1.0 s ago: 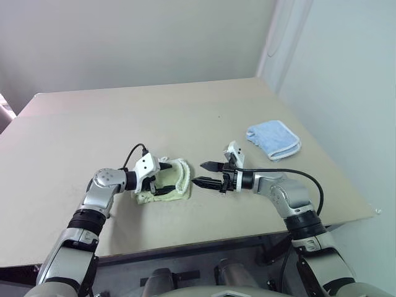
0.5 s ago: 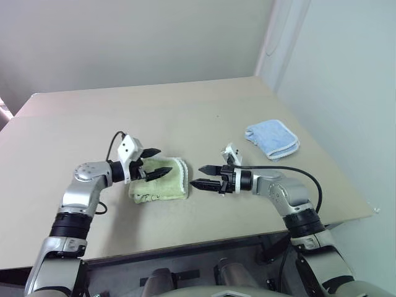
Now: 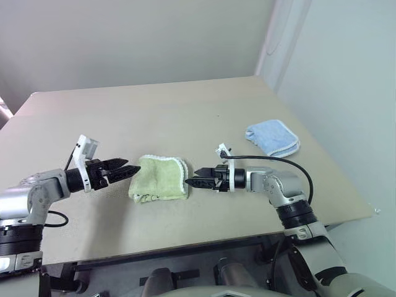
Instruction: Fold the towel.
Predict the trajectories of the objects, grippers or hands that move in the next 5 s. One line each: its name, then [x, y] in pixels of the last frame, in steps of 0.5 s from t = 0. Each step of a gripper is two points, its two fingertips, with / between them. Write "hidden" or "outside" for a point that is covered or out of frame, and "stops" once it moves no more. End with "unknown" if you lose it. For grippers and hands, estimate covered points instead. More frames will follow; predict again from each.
light green towel: [159, 179] [157, 179] [157, 179] [159, 179] [163, 179] [165, 179] [155, 174] [131, 160] [55, 129] [26, 164] [24, 175]
left gripper: [129, 161]/[141, 168] [131, 181]/[134, 180] [136, 188]/[140, 182] [142, 187]/[148, 180] [150, 185]/[155, 182] [153, 186]/[156, 185] [142, 179]/[145, 178] [115, 161]/[119, 160] [43, 131]/[46, 129] [6, 168]/[9, 166] [15, 179]/[19, 178]
right gripper: [194, 172]/[184, 181] [185, 174]/[179, 178] [186, 175]/[180, 179] [185, 175]/[179, 179] [184, 172]/[179, 175] [186, 173]/[181, 175] [187, 173]/[182, 175] [187, 173]/[182, 175] [186, 171]/[178, 178] [187, 173]/[179, 182] [188, 174]/[180, 184]

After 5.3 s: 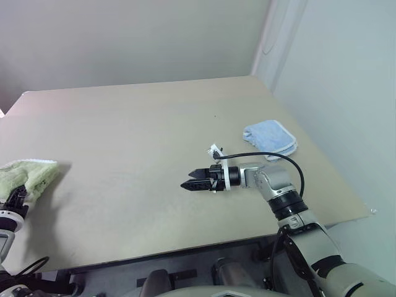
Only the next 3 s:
left gripper: [21, 186]/[24, 184] [27, 180]/[31, 178] [26, 181]/[30, 179] [11, 192]/[26, 189] [3, 182]/[38, 178] [62, 167]/[91, 165] [110, 159]/[127, 173]
right gripper: [188, 174]/[180, 186] [187, 174]/[179, 186] [187, 174]/[179, 186] [187, 176]/[179, 188] [185, 178]/[177, 190] [185, 169]/[177, 182] [211, 160]/[208, 177]

